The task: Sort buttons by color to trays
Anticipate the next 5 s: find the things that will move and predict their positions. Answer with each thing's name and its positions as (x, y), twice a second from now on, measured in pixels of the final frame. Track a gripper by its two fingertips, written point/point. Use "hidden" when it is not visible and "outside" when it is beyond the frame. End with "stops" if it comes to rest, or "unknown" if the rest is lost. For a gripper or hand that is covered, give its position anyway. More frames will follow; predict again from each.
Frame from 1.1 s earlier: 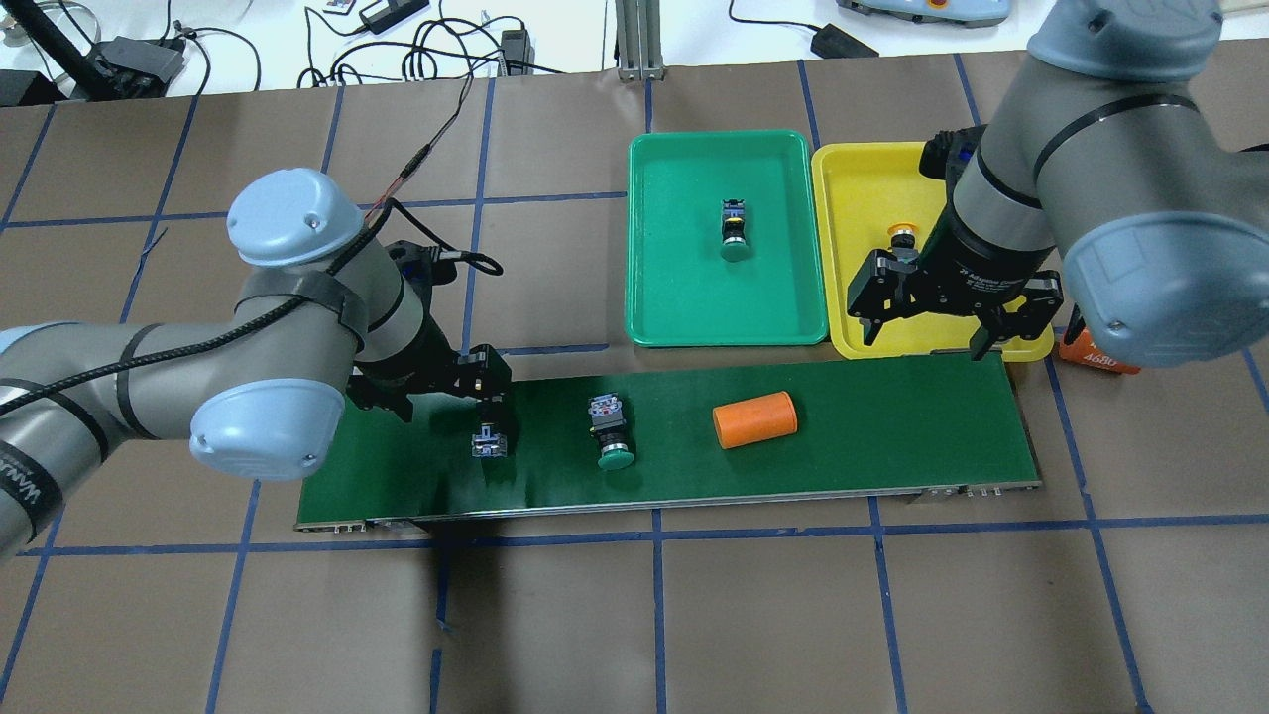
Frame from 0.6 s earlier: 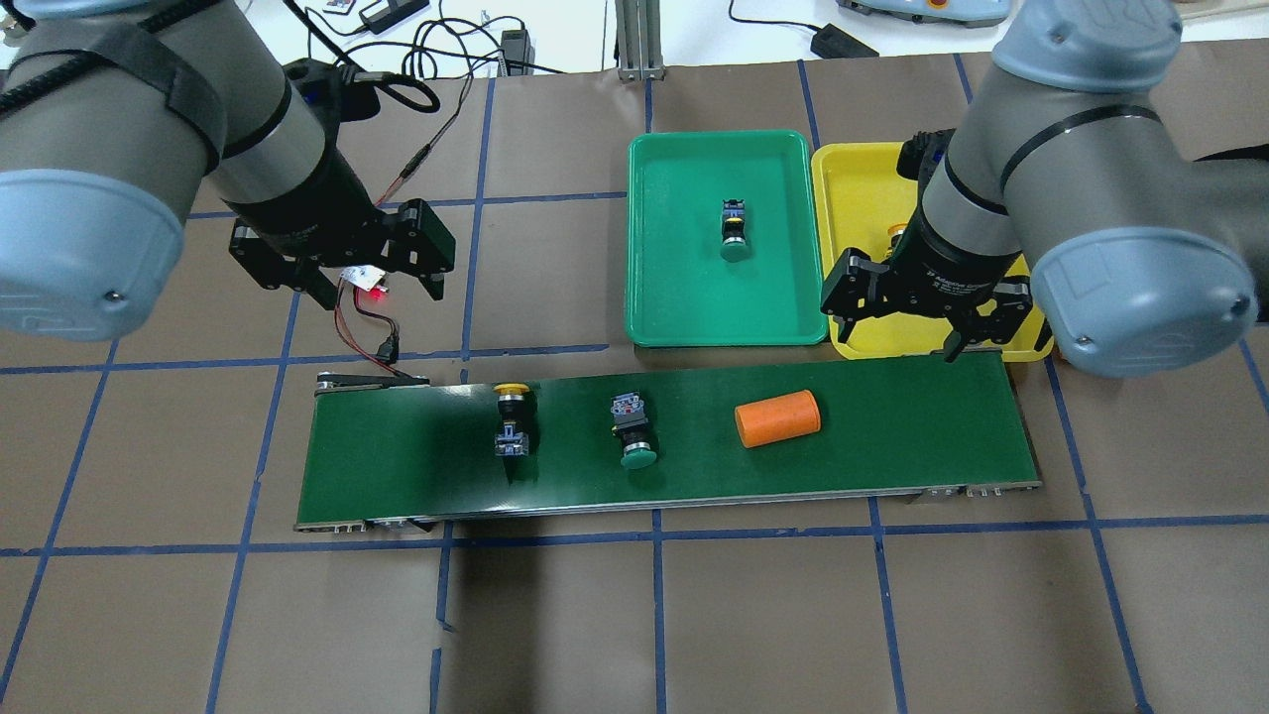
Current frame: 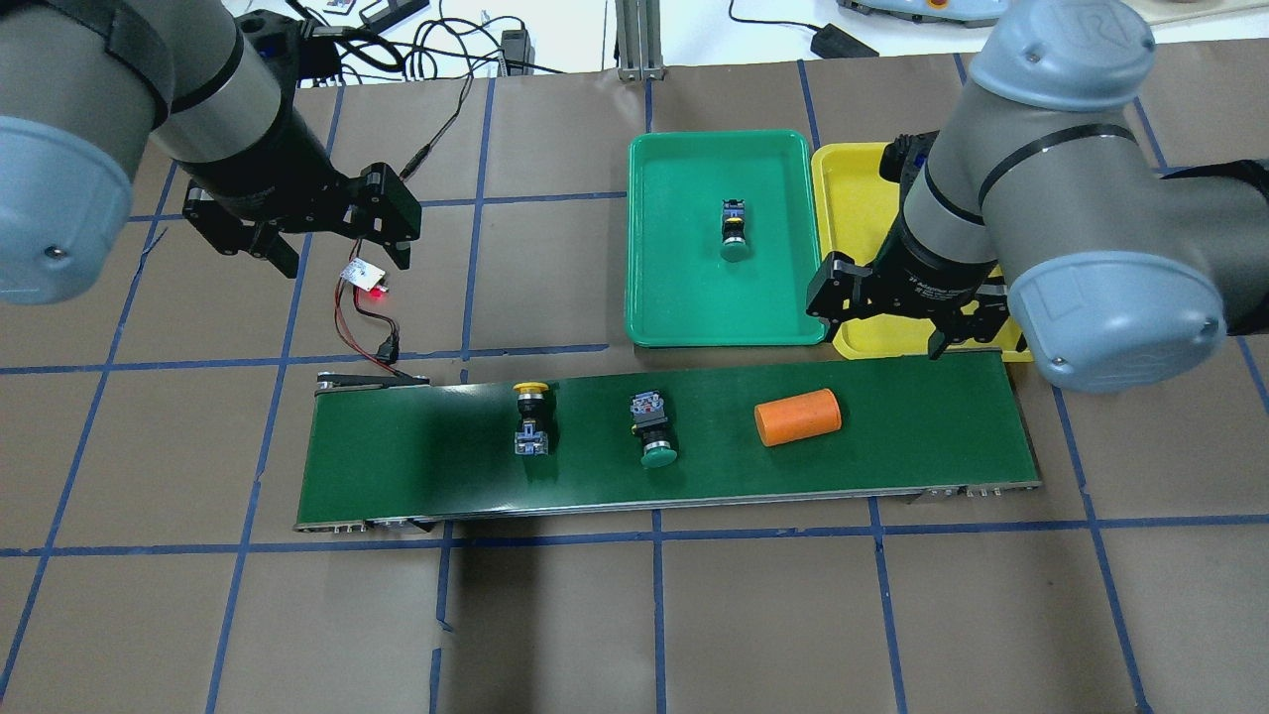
yellow-capped push button: (531, 418) (548, 418) (562, 416) (573, 416) (594, 414) (614, 412) (631, 412) (648, 411) (667, 410) (684, 408) (702, 407)
green-capped push button: (652, 430) (668, 429) (685, 428) (696, 426) (717, 426) (737, 402) (749, 328) (760, 254) (775, 238) (777, 238) hidden
plain orange cylinder: (797, 416) (813, 416) (829, 415) (840, 415) hidden (886, 412) (903, 411) (920, 409) (938, 408) (956, 406) (975, 405)
robot's right gripper: (834, 334)/(928, 350) (822, 336)/(915, 352) (775, 346)/(864, 360) (688, 362)/(767, 379) (684, 401)/(761, 417) (706, 425)/(758, 435) (734, 342)/(768, 347) (756, 224)/(787, 230) (741, 215)/(796, 225) (756, 262)/(835, 275) (736, 354)/(820, 371)

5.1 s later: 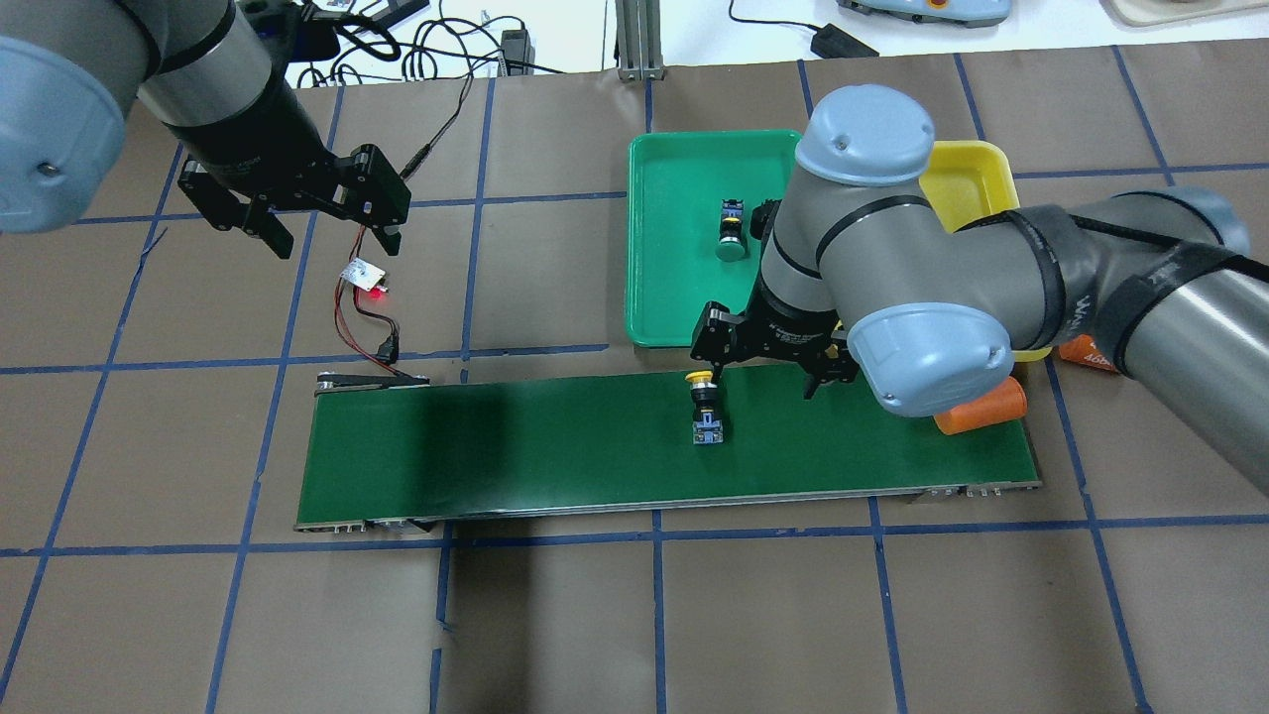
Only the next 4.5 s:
yellow-capped push button: (706, 407) (723, 407) (735, 401) (788, 316) (873, 228) (938, 226) (954, 226) (954, 226) hidden (954, 226)
plain orange cylinder: (980, 405) (996, 405) (1014, 404) (1043, 393) (1065, 383) stops
robot's right gripper: (725, 371)/(809, 386) (695, 413)/(775, 422) (706, 419)/(754, 424) (749, 336)/(777, 340) (873, 215)/(901, 219) (928, 198)/(962, 202) (935, 190)/(1021, 200) (943, 244)/(1050, 255) (925, 305)/(1036, 312) (928, 305)/(1041, 312)

